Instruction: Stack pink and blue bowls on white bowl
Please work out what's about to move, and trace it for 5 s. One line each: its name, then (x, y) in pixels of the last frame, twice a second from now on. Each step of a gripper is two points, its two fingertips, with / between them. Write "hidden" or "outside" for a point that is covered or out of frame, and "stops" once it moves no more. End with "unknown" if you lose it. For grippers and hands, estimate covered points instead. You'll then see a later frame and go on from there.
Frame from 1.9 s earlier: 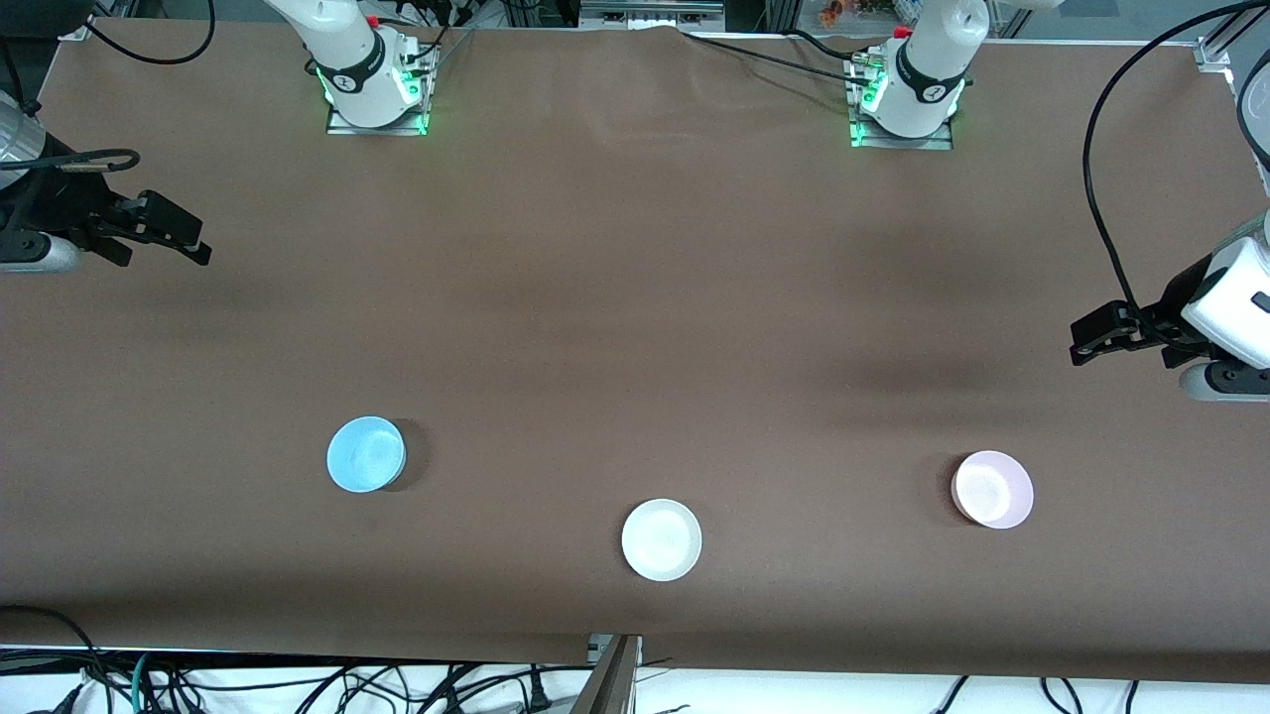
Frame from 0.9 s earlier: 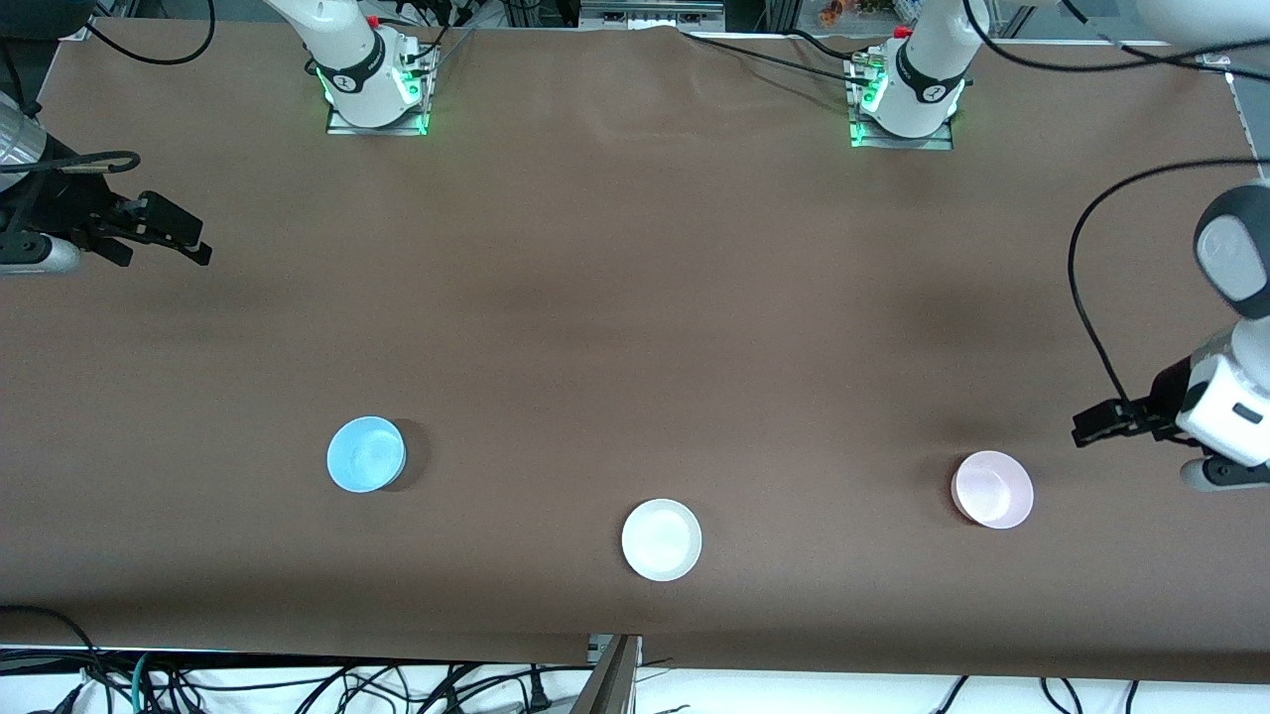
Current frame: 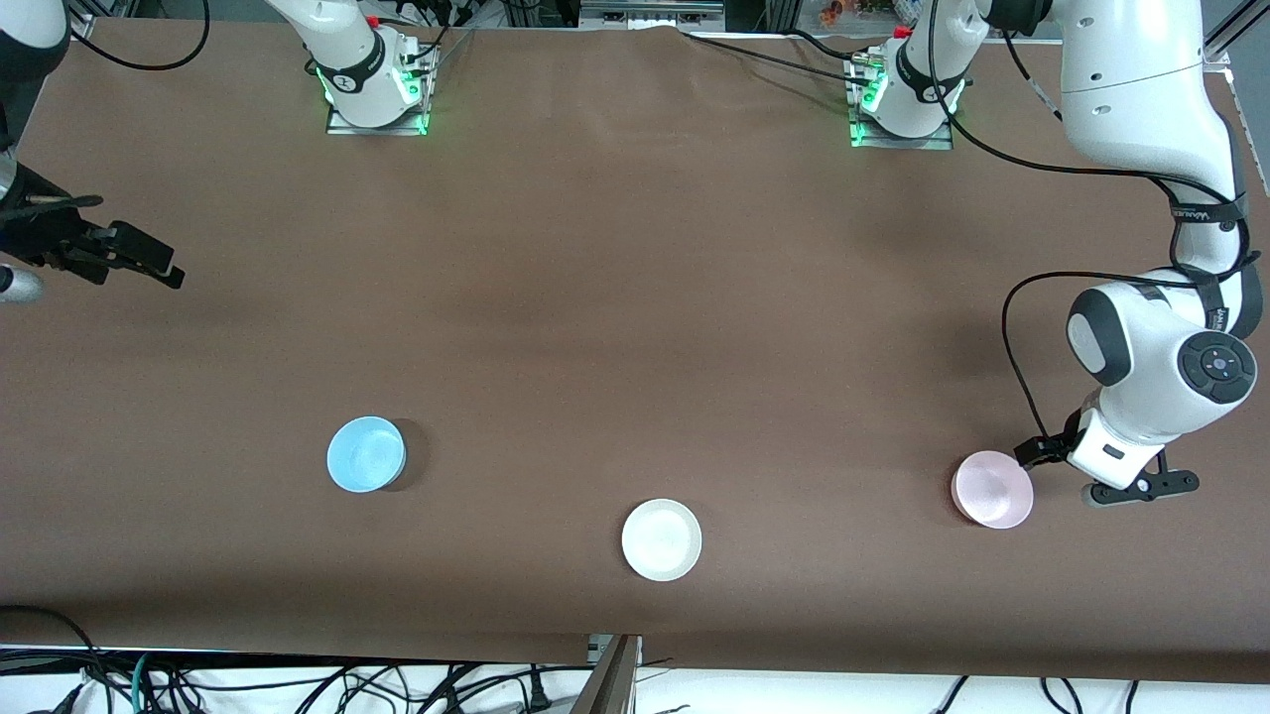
pink bowl: (992, 488) (992, 488) (992, 488) (993, 488) (992, 488) (973, 489) (908, 490) (785, 474) (737, 505) (712, 530) (681, 526)
blue bowl: (365, 454) (365, 454) (365, 454) (365, 454) (365, 454) (364, 453) (357, 450) (347, 450) (308, 444) (306, 445) (382, 463)
robot's left gripper: (1026, 465)/(1085, 455) (1017, 467)/(1068, 450) (1009, 474)/(1054, 451) (1004, 477)/(1028, 461) (1010, 472)/(1018, 466) (1000, 477)/(1002, 476) (926, 469)/(927, 468) (796, 446)/(797, 445) (742, 472)/(743, 471) (713, 501)/(713, 499) (679, 497)/(679, 495)
robot's right gripper: (107, 279)/(176, 283) (118, 300)/(186, 305) (176, 364)/(238, 369) (255, 423)/(308, 427) (291, 443)/(339, 444) (305, 449)/(335, 450) (318, 450)/(328, 451) (316, 450)/(317, 450) (273, 442)/(275, 442) (260, 440)/(261, 441) (348, 452)/(350, 453)

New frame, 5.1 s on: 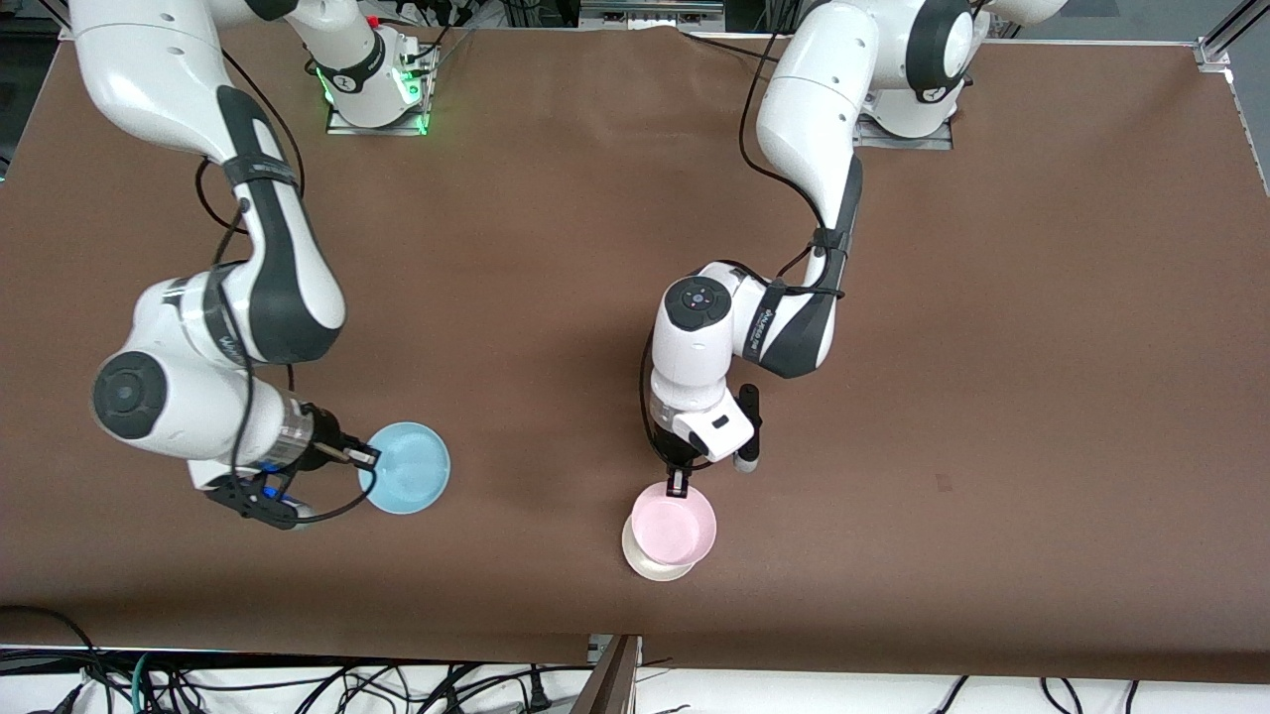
blue bowl: (405, 468) (410, 469) (413, 472) (413, 472) (413, 472) (413, 472) (438, 476) (541, 490) (618, 501) (633, 507) (649, 513)
robot's left gripper: (673, 493)/(673, 492) (672, 492)/(672, 490) (667, 491)/(668, 489) (667, 493)/(667, 491) (669, 497)/(669, 494) (669, 505)/(671, 488) (678, 493)/(682, 474) (766, 461)/(788, 427) (950, 455)/(998, 418) (956, 439)/(1007, 407) (956, 432)/(1009, 402)
robot's right gripper: (370, 455)/(371, 456) (379, 457)/(380, 458) (378, 457)/(380, 458) (378, 458)/(379, 458) (378, 458)/(379, 458) (378, 458)/(379, 458) (385, 460)/(386, 461) (484, 482)/(485, 483) (609, 483)/(611, 484) (635, 489)/(635, 489) (635, 496)/(636, 496)

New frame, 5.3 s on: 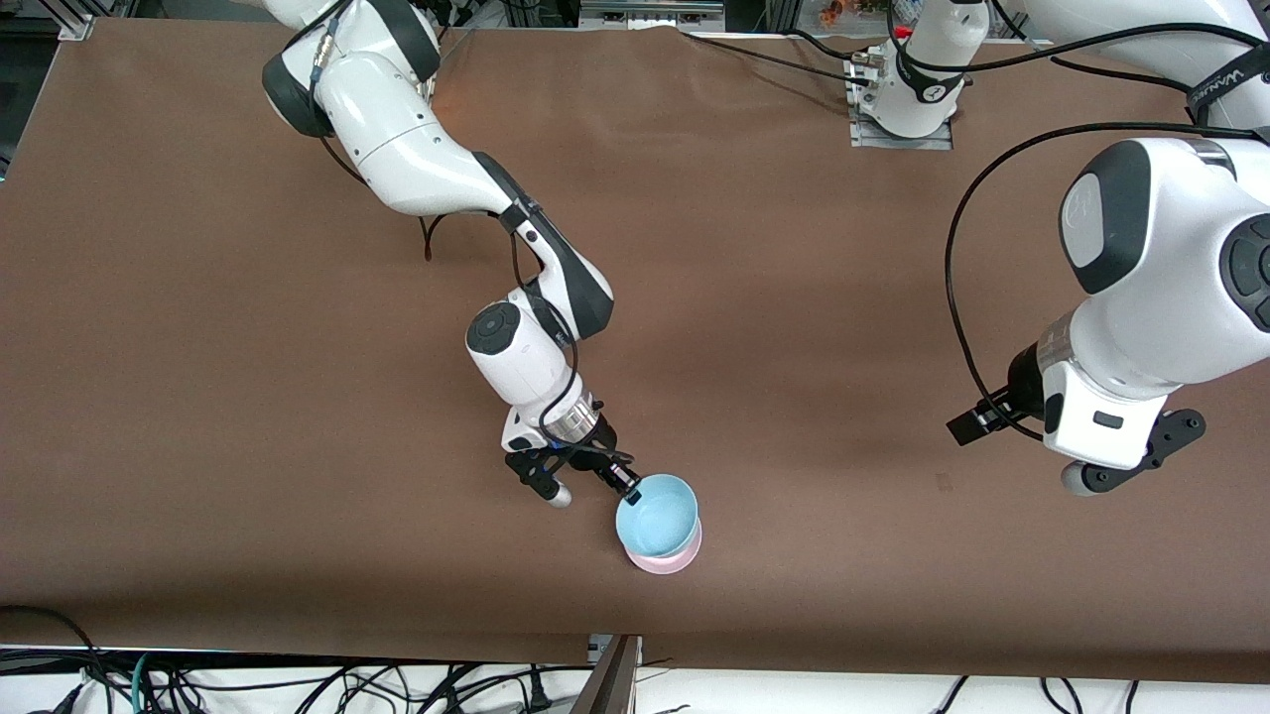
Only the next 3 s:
robot's left gripper: (956, 431)/(1009, 401) (956, 429)/(1009, 399) (957, 426)/(1010, 396) (958, 423)/(1011, 393) (957, 422)/(1009, 392) (966, 415)/(1024, 398) (998, 407)/(1059, 401)
robot's right gripper: (634, 500)/(635, 501) (629, 506)/(630, 507) (626, 507)/(627, 508) (619, 505)/(635, 516) (575, 495)/(613, 525) (390, 444)/(445, 466) (229, 358)/(295, 364)

